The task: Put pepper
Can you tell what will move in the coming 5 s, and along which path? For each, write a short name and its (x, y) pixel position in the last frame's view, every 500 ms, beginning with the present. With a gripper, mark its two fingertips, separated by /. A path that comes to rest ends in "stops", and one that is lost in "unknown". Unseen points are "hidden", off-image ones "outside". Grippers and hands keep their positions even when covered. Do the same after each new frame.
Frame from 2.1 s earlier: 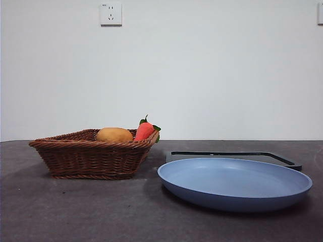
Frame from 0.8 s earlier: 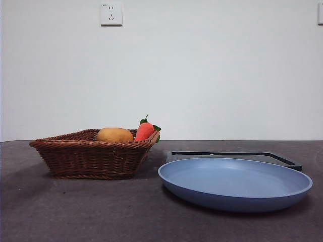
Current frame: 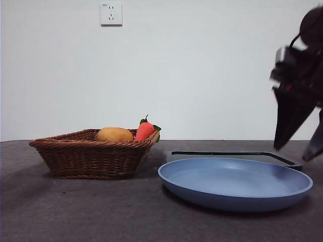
blue plate: (235, 185) (235, 184) (241, 149) (257, 92) (257, 90) (257, 90) (257, 90) (253, 95) (221, 115) (216, 120) (220, 121)
green pepper: hidden hidden hidden hidden hidden hidden hidden (133, 76) (185, 103) (196, 110) (200, 112)
left gripper: outside outside outside (66, 81)/(94, 70) (85, 143)/(116, 139) (80, 160)/(111, 155) (92, 153)/(108, 151) (117, 77)/(134, 74) (165, 107)/(184, 109) (170, 113)/(196, 118) (158, 63)/(181, 52)
right gripper: (276, 149)/(305, 160) (284, 181)/(290, 184) (287, 138)/(292, 141) (306, 82)/(311, 86) (307, 81)/(312, 85) (307, 81)/(312, 85) (306, 80)/(311, 84) (303, 87)/(308, 91) (272, 112)/(276, 115) (268, 116)/(271, 119) (271, 117)/(274, 120)

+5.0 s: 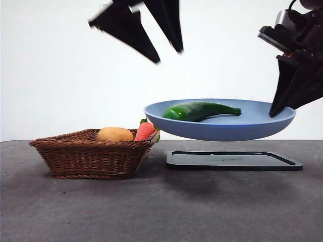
blue plate: (220, 120) (226, 134) (228, 150) (228, 154) stops
green pepper: (199, 111) (216, 130) (219, 146) (221, 149) stops
right gripper: (271, 116)/(274, 119) (267, 131)/(270, 133) (266, 148)/(271, 150) (269, 129)/(280, 133) (276, 94)/(290, 98) outside outside outside outside outside outside

